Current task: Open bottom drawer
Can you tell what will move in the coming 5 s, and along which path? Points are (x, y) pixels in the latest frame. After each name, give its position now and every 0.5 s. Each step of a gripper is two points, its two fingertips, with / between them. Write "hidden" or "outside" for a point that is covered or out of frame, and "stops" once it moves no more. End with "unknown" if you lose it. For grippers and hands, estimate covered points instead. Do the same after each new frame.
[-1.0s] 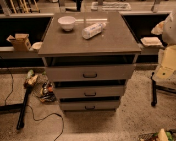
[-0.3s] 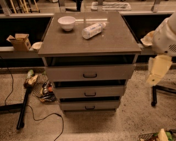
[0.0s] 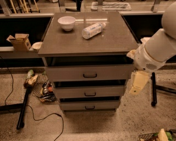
robot gripper with yellowish fingers: (133, 94)/(127, 55) (129, 99)/(123, 60) (123, 106)/(116, 69) (116, 114)/(109, 81) (112, 118)/(105, 86) (111, 124)/(104, 95) (109, 126)/(103, 99) (108, 125)/(103, 100) (107, 125)/(102, 102) (105, 122)/(101, 100) (105, 118)/(102, 99)

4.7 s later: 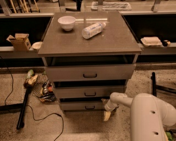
gray drawer with black handle: (90, 104) (90, 104) (90, 104) (90, 105) (90, 106) (90, 108) (90, 109) (90, 109) (90, 110) (90, 112) (90, 114)
robot gripper with yellowish fingers: (105, 121)/(101, 99) (104, 117)/(102, 98) (103, 116)/(101, 98) (102, 114)/(101, 100) (103, 115)/(101, 101) (104, 119)/(102, 102) (104, 120)/(103, 100) (105, 125)/(104, 104) (105, 126)/(104, 109) (105, 126)/(105, 114) (106, 128)/(105, 119)

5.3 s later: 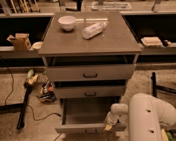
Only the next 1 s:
robot gripper with yellowish fingers: (106, 130)/(105, 121) (106, 131)/(105, 118) (109, 135)/(106, 111)

